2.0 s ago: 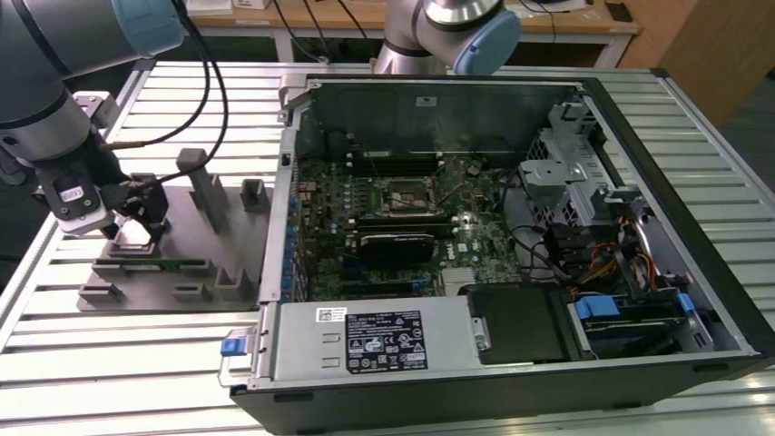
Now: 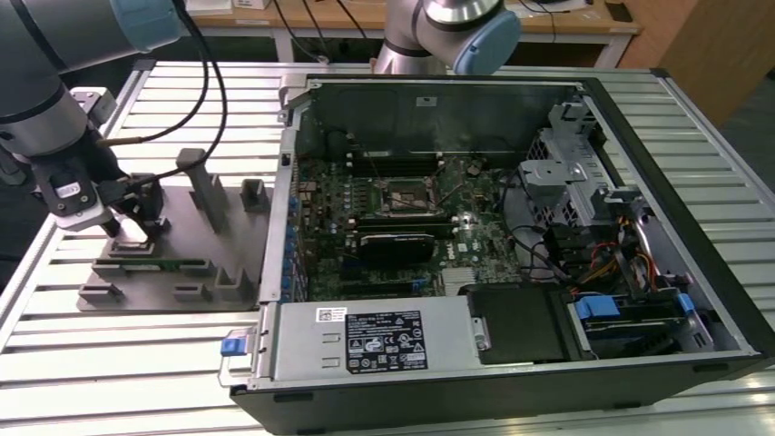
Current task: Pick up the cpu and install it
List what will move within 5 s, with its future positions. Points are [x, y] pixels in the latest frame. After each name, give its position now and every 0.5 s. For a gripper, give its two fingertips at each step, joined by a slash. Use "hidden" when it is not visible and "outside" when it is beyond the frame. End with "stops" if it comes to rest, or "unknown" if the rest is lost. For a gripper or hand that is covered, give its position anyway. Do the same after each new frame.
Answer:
silver square CPU: [133, 234] [132, 233] [131, 232] [130, 231] [128, 228] [125, 224] [121, 219] [117, 215] [113, 210] [109, 203] [103, 197]
gripper: [156, 235]/[124, 234] [156, 234]/[124, 234] [156, 234]/[124, 234] [155, 234]/[123, 233] [154, 231]/[121, 230] [151, 228]/[119, 227] [148, 223]/[115, 223] [145, 219]/[111, 218] [142, 214]/[108, 214] [139, 209]/[104, 209] [135, 204]/[99, 203]

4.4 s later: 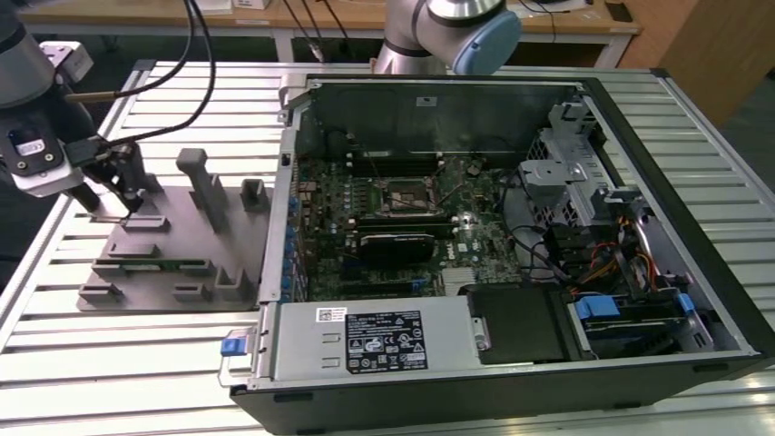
silver square CPU: [110, 205] [104, 199] [99, 192] [94, 185] [88, 178] [82, 171] [76, 163] [67, 152] [59, 143] [50, 133] [42, 123]
gripper: [139, 210]/[105, 210] [136, 205]/[100, 204] [132, 200]/[96, 199] [127, 193]/[90, 192] [122, 186]/[85, 186] [117, 179]/[78, 178] [110, 169]/[71, 169] [104, 160]/[63, 159] [97, 151]/[56, 150] [91, 141]/[48, 140] [84, 132]/[40, 131]

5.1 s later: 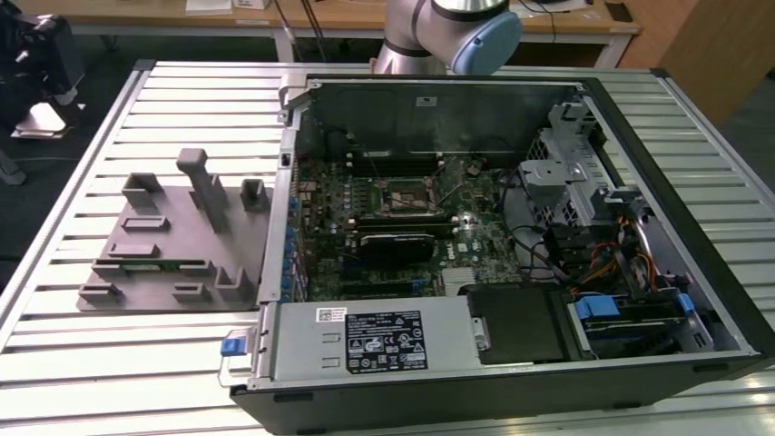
silver square CPU: [40, 121] [35, 112] [40, 112] [54, 111] [73, 111] [92, 110] [109, 110] [127, 109] [143, 109] [158, 109] [172, 109]
gripper: [83, 130]/[39, 129] [77, 122]/[32, 121] [80, 122]/[35, 121] [98, 122]/[53, 121] [116, 122]/[71, 121] [133, 122]/[88, 121] [149, 122]/[105, 121] [165, 122]/[121, 121] [179, 122]/[135, 121] [193, 122]/[149, 121] [206, 122]/[163, 121]

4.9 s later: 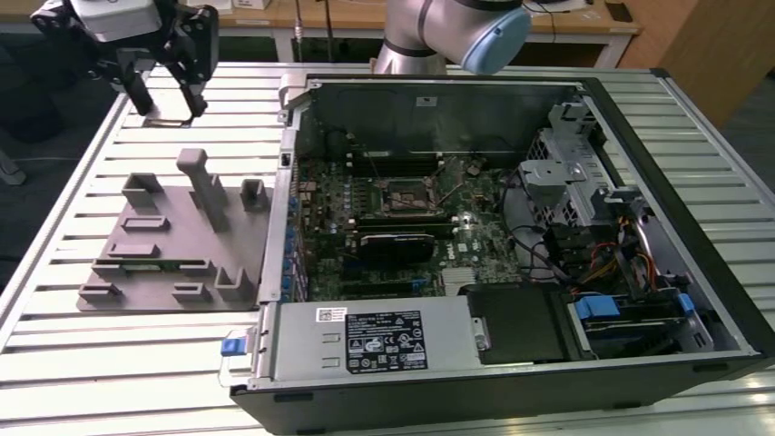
silver square CPU: [170, 109] [183, 109] [197, 109] [212, 109] [227, 109] [242, 109] [256, 109] [271, 109] [287, 109] [302, 109] [315, 109]
gripper: [204, 122]/[160, 121] [216, 122]/[173, 121] [230, 122]/[187, 121] [244, 122]/[201, 121] [258, 123]/[215, 121] [272, 123]/[229, 121] [285, 123]/[243, 121] [299, 123]/[257, 121] [314, 123]/[272, 121] [328, 123]/[286, 121] [341, 123]/[299, 121]

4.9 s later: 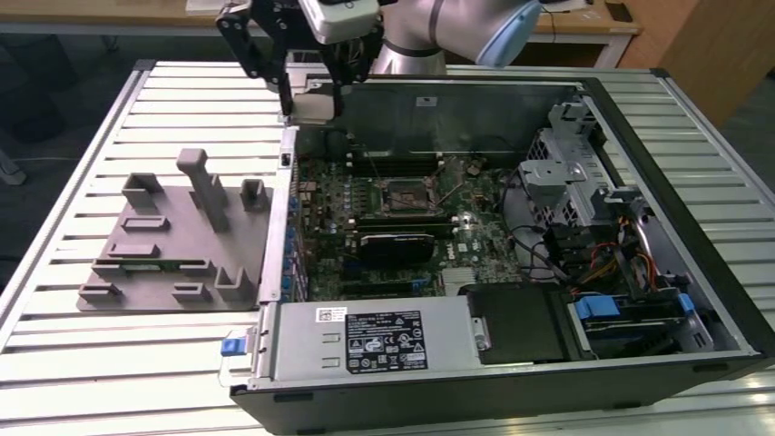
silver square CPU: [312, 109] [325, 110] [334, 112] [343, 114] [354, 117] [364, 121] [375, 125] [386, 128] [394, 131] [402, 134] [408, 136]
gripper: [338, 123]/[296, 121] [349, 123]/[308, 121] [360, 124]/[318, 122] [366, 128]/[326, 126] [377, 133]/[337, 131] [387, 137]/[347, 135] [398, 139]/[359, 138] [405, 142]/[367, 140] [413, 144]/[375, 142] [420, 147]/[382, 145] [427, 149]/[389, 148]

